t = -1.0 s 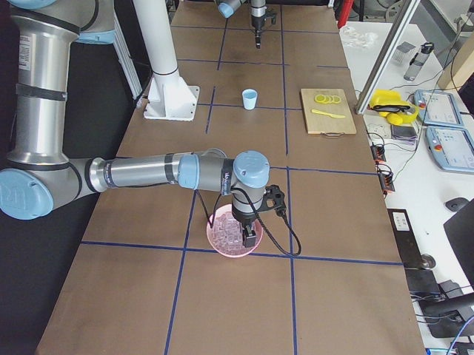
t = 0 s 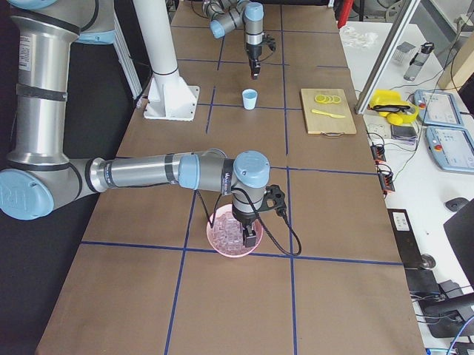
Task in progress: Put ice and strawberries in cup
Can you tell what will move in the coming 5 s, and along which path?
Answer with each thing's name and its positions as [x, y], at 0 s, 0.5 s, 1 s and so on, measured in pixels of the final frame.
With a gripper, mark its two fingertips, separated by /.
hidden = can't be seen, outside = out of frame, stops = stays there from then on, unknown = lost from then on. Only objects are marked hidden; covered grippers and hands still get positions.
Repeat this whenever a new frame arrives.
red strawberry: [255, 77] [252, 83] [250, 96] hidden hidden hidden hidden hidden hidden hidden hidden
left gripper: [250, 246]/[249, 239] [250, 246]/[249, 239] [250, 246]/[249, 239] [250, 246]/[249, 239] [249, 246]/[248, 239] [246, 250]/[245, 242] [242, 253]/[242, 245] stops
right gripper: [255, 78]/[255, 75] [252, 85]/[252, 82] [250, 89]/[250, 83] [250, 77]/[250, 73] [251, 67]/[251, 64] outside outside outside outside outside outside

